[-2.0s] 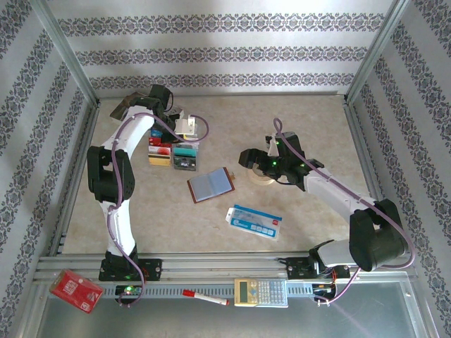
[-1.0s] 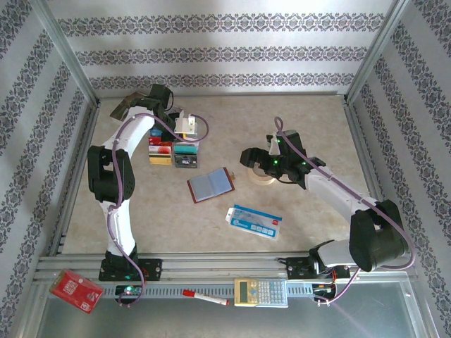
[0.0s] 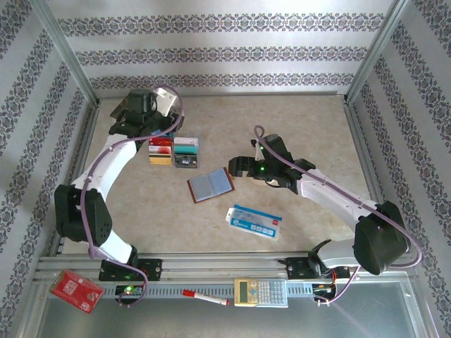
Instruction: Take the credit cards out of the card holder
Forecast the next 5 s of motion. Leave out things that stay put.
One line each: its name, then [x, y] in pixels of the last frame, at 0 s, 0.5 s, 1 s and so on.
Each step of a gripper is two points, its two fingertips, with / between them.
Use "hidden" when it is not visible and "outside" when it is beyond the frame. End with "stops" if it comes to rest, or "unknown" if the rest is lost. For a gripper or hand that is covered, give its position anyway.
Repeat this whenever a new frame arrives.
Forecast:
robot's left gripper: [170, 111]/[181, 117] [153, 162]/[169, 159] [150, 173]/[168, 168] [154, 174]/[171, 168] [163, 181]/[178, 175] [185, 184]/[191, 181] [200, 185]/[203, 183] [202, 186]/[207, 184] stops
robot's right gripper: [231, 167]/[252, 170] [204, 179]/[226, 174] [203, 184]/[224, 183] [205, 192]/[228, 189] [211, 193]/[230, 189] [216, 191]/[230, 189] [217, 190]/[228, 189] [218, 189]/[227, 188] [221, 183]/[231, 183] [213, 181]/[222, 180] [215, 190]/[222, 190]

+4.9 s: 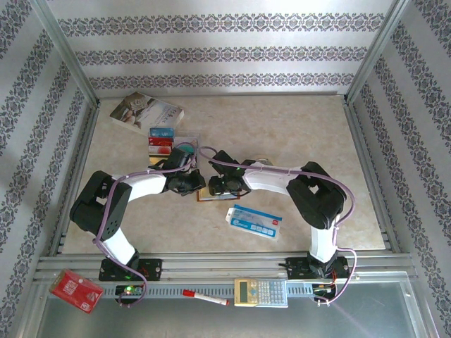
robot's left gripper: [203, 187]/[205, 186] [202, 189]/[206, 188] [207, 191]/[211, 189] [214, 189]/[219, 187] [224, 185]/[230, 181] [203, 180]/[209, 176] [201, 186]/[204, 185] stops
robot's right gripper: [214, 190]/[223, 189] [217, 190]/[223, 190] [219, 190]/[224, 189] [228, 172]/[233, 173] [233, 171]/[241, 173] [217, 179]/[225, 180] [216, 186]/[219, 187] stops

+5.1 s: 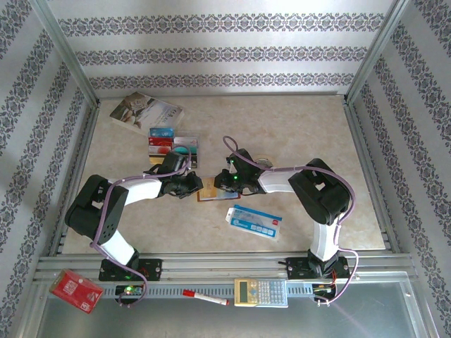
gold credit card: [209, 188] [210, 188] [211, 187] [213, 187] [214, 187] [214, 187] [214, 186] [222, 184] [225, 169] [220, 155] [216, 148]
robot's left gripper: [201, 188]/[203, 187] [201, 189]/[203, 188] [201, 188]/[203, 187] [203, 185]/[205, 184] [205, 188]/[207, 187] [205, 188]/[207, 187] [205, 188]/[207, 187] [203, 187]/[209, 185] [196, 171]/[208, 166] [201, 159]/[211, 153] [207, 147]/[211, 145]
robot's right gripper: [214, 185]/[217, 186] [215, 185]/[216, 186] [218, 185]/[219, 185] [220, 184]/[220, 184] [219, 184]/[221, 185] [218, 184]/[221, 186] [217, 185]/[220, 186] [225, 182]/[226, 182] [231, 167]/[231, 167] [225, 154]/[225, 154] [223, 148]/[223, 148]

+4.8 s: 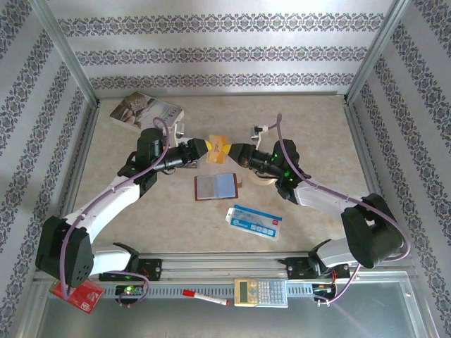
gold credit card: [217, 149] [215, 147] [214, 146] [207, 150] [193, 150] [178, 149] [166, 161] [161, 160] stops
robot's left gripper: [204, 151]/[211, 147] [207, 146]/[210, 143] [208, 145]/[209, 145] [205, 150]/[205, 150] [190, 143]/[190, 143] [176, 150]/[176, 150] [164, 161]/[164, 161] [158, 158]/[158, 159] [161, 153]/[161, 153] [163, 156]/[163, 157] [162, 157]/[162, 158]
robot's right gripper: [224, 148]/[224, 148] [222, 146]/[222, 146] [222, 146]/[222, 146] [226, 144]/[229, 149] [239, 154]/[250, 162] [248, 157]/[262, 165] stops

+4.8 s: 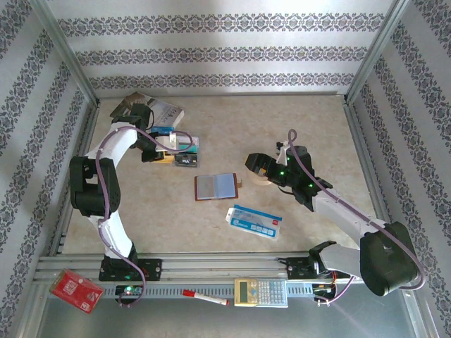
robot's left gripper: [163, 157]/[163, 157] [162, 155]/[162, 156] [162, 155]/[162, 156] [163, 153]/[163, 153] [161, 154]/[161, 154] [162, 155]/[162, 155] [161, 152]/[161, 155] [159, 131]/[163, 141] [145, 126]/[157, 127] [148, 157]/[162, 152] [162, 172]/[173, 165]
robot's right gripper: [246, 160]/[261, 168] [246, 160]/[261, 168] [246, 161]/[261, 169] [246, 158]/[261, 167] [246, 159]/[261, 168] [246, 160]/[261, 169] [244, 160]/[260, 169] [236, 168]/[253, 174] [210, 184]/[231, 180] [208, 191]/[228, 185] [213, 193]/[230, 188]

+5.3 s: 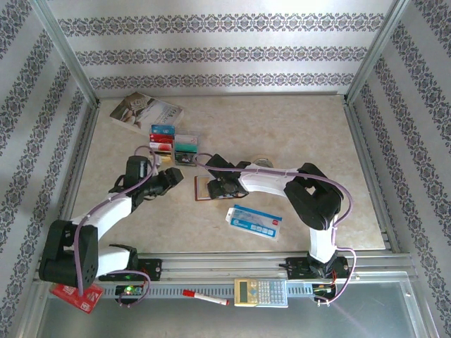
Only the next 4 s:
robot's left gripper: [176, 182]/[183, 176] [195, 191]/[200, 188] [202, 192]/[205, 190] [206, 185]/[210, 182] [211, 185]/[216, 182] [222, 185]/[226, 182] [200, 180]/[205, 176] [199, 186]/[202, 184] [199, 188]/[201, 186]
robot's right gripper: [215, 192]/[230, 188] [217, 191]/[230, 188] [218, 190]/[229, 188] [219, 189]/[228, 188] [222, 187]/[231, 187] [228, 177]/[238, 177] [216, 178]/[222, 179] [213, 186]/[216, 186] [214, 186]/[217, 187]

